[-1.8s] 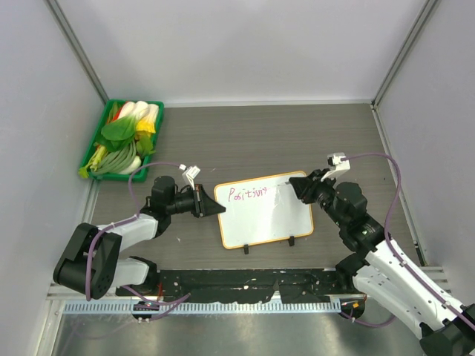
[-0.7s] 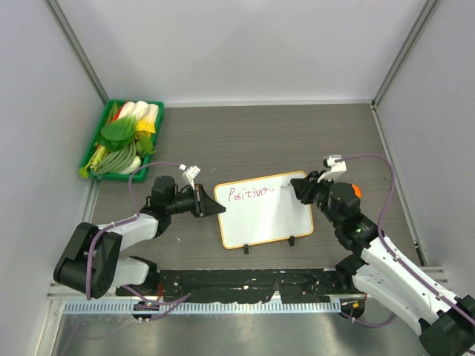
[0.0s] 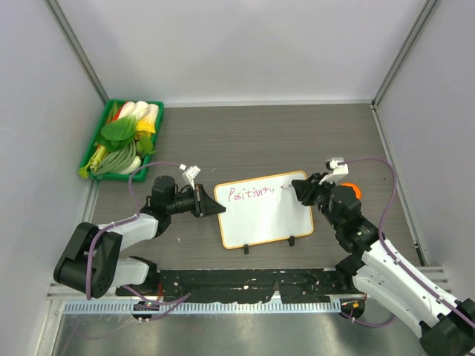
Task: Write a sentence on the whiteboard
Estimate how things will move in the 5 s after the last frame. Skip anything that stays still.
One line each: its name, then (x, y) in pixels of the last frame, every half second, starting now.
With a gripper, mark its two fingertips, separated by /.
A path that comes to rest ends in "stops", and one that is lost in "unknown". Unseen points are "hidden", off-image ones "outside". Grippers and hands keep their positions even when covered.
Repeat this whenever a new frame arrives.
white marker with magenta cap: (301, 183) (302, 188) (304, 185) (304, 183) (305, 185) (306, 184) (307, 180) (309, 179) (309, 182) stops
robot's right gripper: (294, 181)/(299, 181) (295, 186)/(299, 186) (297, 182)/(302, 182) (298, 181)/(302, 181) (299, 185)/(303, 185) (301, 182)/(305, 182) (300, 176)/(305, 177) (302, 176)/(307, 176) (303, 177)/(308, 178) stops

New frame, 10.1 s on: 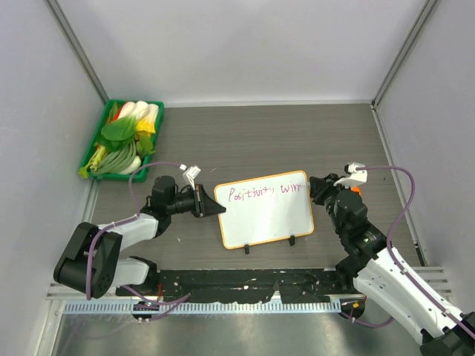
white marker with magenta cap: (318, 182) (321, 180) (320, 180) (319, 181) (320, 185) (322, 186) (322, 186) (322, 186) (319, 186) (311, 183) (287, 192)
robot's right gripper: (312, 178)/(317, 179) (315, 174)/(319, 176) (315, 176)/(319, 177) (311, 176)/(316, 177) (313, 181)/(318, 182) (314, 183)/(318, 184) (313, 183)/(317, 184) (316, 181)/(320, 181) (312, 181)/(316, 181) (300, 179)/(304, 180) (273, 186)/(277, 185)

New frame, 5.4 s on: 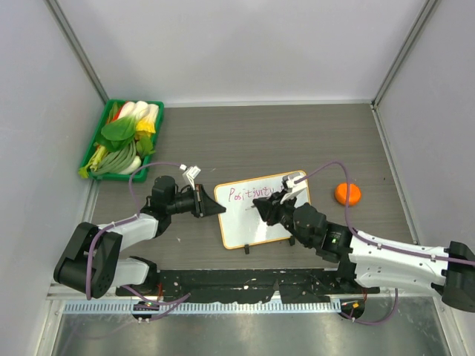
white marker with magenta cap: (265, 202) (259, 205) (256, 207) (254, 209) (254, 211) (256, 210) (257, 209) (258, 208) (259, 205) (261, 203) (261, 202)
robot's right gripper: (255, 199)/(259, 198) (248, 202)/(252, 200) (246, 203)/(250, 202) (244, 205)/(248, 203) (244, 207)/(248, 205) (246, 205)/(251, 203) (248, 204)/(252, 202) (248, 206)/(253, 204) (250, 204)/(255, 203) (252, 198)/(256, 196) (252, 197)/(257, 195)

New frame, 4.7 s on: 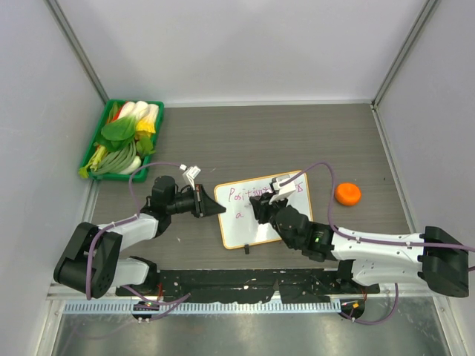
white marker with magenta cap: (261, 202) (261, 203) (260, 207) (261, 208) (264, 204) (265, 201) (266, 202) (266, 207) (266, 209) (269, 208) (275, 200)
robot's right gripper: (252, 197)/(256, 196) (251, 198)/(256, 197) (251, 203)/(256, 202) (252, 205)/(256, 203) (255, 200)/(259, 199) (257, 195)/(262, 193) (258, 197)/(262, 196) (257, 202)/(262, 200) (257, 205)/(262, 203) (259, 204)/(264, 203) (267, 196)/(271, 194)

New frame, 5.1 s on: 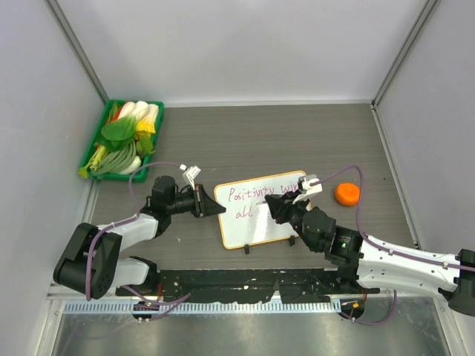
white marker with magenta cap: (276, 200) (277, 201) (278, 202) (279, 208) (283, 227) (293, 240) (302, 244) (303, 248) stops
robot's left gripper: (223, 209)/(224, 209) (223, 209)/(224, 209) (216, 208)/(225, 210) (210, 205)/(224, 209) (209, 205)/(223, 208) (208, 205)/(223, 208) (208, 205)/(223, 208) (208, 205)/(223, 208) (203, 201)/(218, 205) (186, 190)/(205, 186) (180, 185)/(202, 178)
robot's right gripper: (267, 196)/(271, 195) (269, 197)/(273, 196) (269, 198)/(274, 197) (269, 202)/(274, 201) (273, 224)/(277, 224) (286, 239)/(289, 241) (293, 240)/(300, 246) (294, 232)/(307, 243) (276, 219)/(296, 222) (252, 204)/(277, 200) (289, 166)/(312, 171)

